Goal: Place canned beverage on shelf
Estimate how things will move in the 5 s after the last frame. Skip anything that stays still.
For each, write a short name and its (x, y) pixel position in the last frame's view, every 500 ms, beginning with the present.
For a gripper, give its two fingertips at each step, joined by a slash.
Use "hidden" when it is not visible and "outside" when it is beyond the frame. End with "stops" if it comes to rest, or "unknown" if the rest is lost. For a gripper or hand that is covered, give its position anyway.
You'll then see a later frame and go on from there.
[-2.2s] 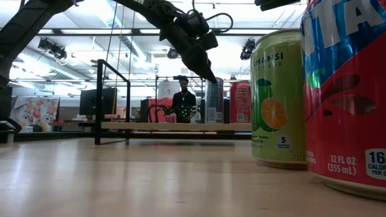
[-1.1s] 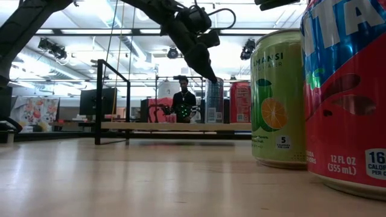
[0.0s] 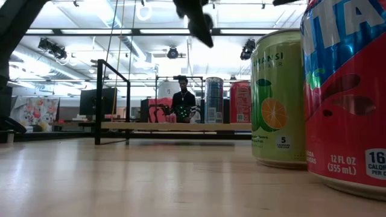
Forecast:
green calamansi sparkling water can: (288, 99) (288, 99) (288, 99) (288, 99) (286, 99) (283, 98) (257, 100) (223, 101) (202, 82) (183, 70) (162, 75)
robot's left gripper: (212, 46)/(205, 29) (234, 13)/outside (281, 24)/outside (304, 35)/(289, 3) (301, 61)/(282, 40) (288, 82)/(268, 66) (266, 86)/(255, 74) (230, 87)/(219, 77) (208, 83)/(191, 70) (198, 49)/(184, 38) (161, 62)/(158, 52)
robot's right gripper: outside/(273, 5) (288, 1)/(288, 13) outside/(286, 11) outside/(285, 9) outside/(284, 8) outside/(284, 7) outside/(284, 7) outside/(285, 7) outside/(291, 3) outside/(294, 1) outside

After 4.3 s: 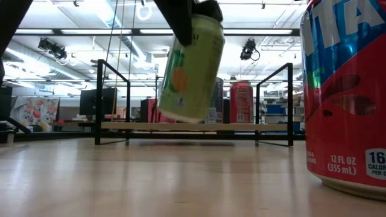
green calamansi sparkling water can: (191, 69) (171, 73) (150, 77) (173, 92) (179, 107) stops
robot's left gripper: (203, 57)/(188, 44) (176, 59)/(167, 49) (152, 71)/(153, 58) (183, 82)/(162, 75) (188, 93)/(163, 89) (196, 81)/(173, 76) (195, 67)/(202, 51) (190, 59)/(206, 40) (180, 87)/(200, 75) (179, 92)/(192, 81) (185, 89)/(181, 81)
robot's right gripper: outside/(294, 0) outside outside/(289, 1) outside outside outside outside outside/(281, 2) stops

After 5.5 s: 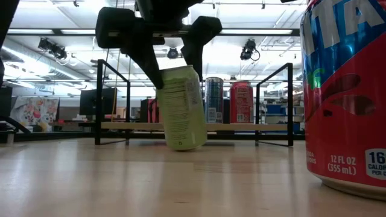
green calamansi sparkling water can: (182, 108) (183, 108) (206, 128) (273, 130) hidden hidden hidden hidden hidden hidden (306, 128)
robot's left gripper: (199, 83)/(163, 90) (200, 83)/(163, 89) (211, 79)/(177, 84) (231, 66)/(201, 72) (217, 82)/(197, 85) (206, 114)/(188, 131) (197, 99)/(183, 112) (187, 59)/(175, 62) (172, 60)/(154, 61) (170, 65)/(152, 67) (165, 75)/(148, 80)
robot's right gripper: outside/(281, 2) outside/(281, 2) outside/(281, 2) outside/(276, 5) (268, 16)/(269, 41) (328, 69)/(338, 86) (377, 64)/outside outside outside outside (313, 132)/(333, 143)

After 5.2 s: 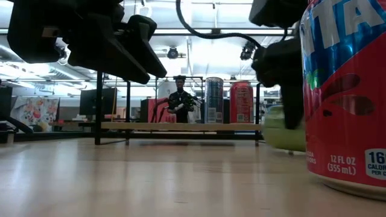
green calamansi sparkling water can: (306, 128) (293, 129) (283, 130) (283, 130) (283, 130) (283, 130) (283, 130) (282, 131) (284, 131) (287, 130) (281, 109)
robot's left gripper: (166, 74)/(148, 80) (169, 74)/(153, 78) (175, 78)/(162, 81) (178, 74)/(166, 75) (179, 74)/(166, 75) (180, 72)/(168, 74) (179, 73)/(168, 73) (186, 48)/(172, 42) (188, 49)/(176, 46) (188, 48)/(175, 45) (196, 40)/(187, 34)
robot's right gripper: (289, 129)/(308, 141) (271, 132)/(286, 142) (253, 150)/(262, 151) (233, 129)/(243, 135) (247, 85)/(254, 91) (281, 103)/(287, 106) (296, 103)/(300, 107) (305, 121)/(307, 124) (314, 136)/(313, 136) (325, 140)/(319, 139) (321, 107)/(313, 117)

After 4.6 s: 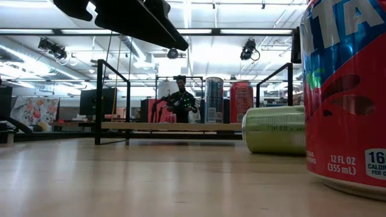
green calamansi sparkling water can: (288, 130) (279, 104) (261, 90) (253, 85) (246, 79) (241, 78) (241, 77) (241, 76) (240, 75) (233, 35) (221, 21)
robot's left gripper: (188, 48)/(175, 45) (201, 44)/(194, 39) (221, 48)/(215, 44) (229, 62)/(225, 77) (229, 72)/(223, 89) (227, 75)/(222, 90) (226, 76)/(222, 90) (225, 77)/(222, 91) (222, 75)/(227, 82) (214, 38)/(225, 36) (204, 29)/(219, 18)
robot's right gripper: (326, 139)/(319, 139) (312, 97)/(307, 110) (285, 81)/(285, 98) (277, 71)/(279, 94) (264, 63)/(268, 90) (257, 59)/(264, 89) (254, 57)/(262, 90) (245, 25)/(255, 60) (260, 15)/(269, 42) outside/(276, 20) (285, 2)/(290, 26)

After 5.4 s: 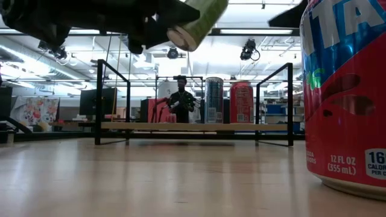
green calamansi sparkling water can: (199, 16) (196, 5) (196, 0) (197, 1) (198, 1) (198, 0) (198, 4) (198, 8) (199, 21) (201, 40) (204, 50)
robot's left gripper: (186, 29)/(197, 13) (188, 4)/outside outside (184, 0)/(199, 8) (181, 5)/(197, 10) outside (184, 1)/outside (184, 5)/outside (183, 12)/(203, 15) (183, 45)/(202, 41) (170, 65)/(191, 58)
robot's right gripper: outside/(268, 26) outside/(244, 12) outside outside/(226, 6) (201, 2)/(222, 20) outside outside outside outside/(200, 15) (193, 28)/(202, 40) (195, 36)/(203, 44)

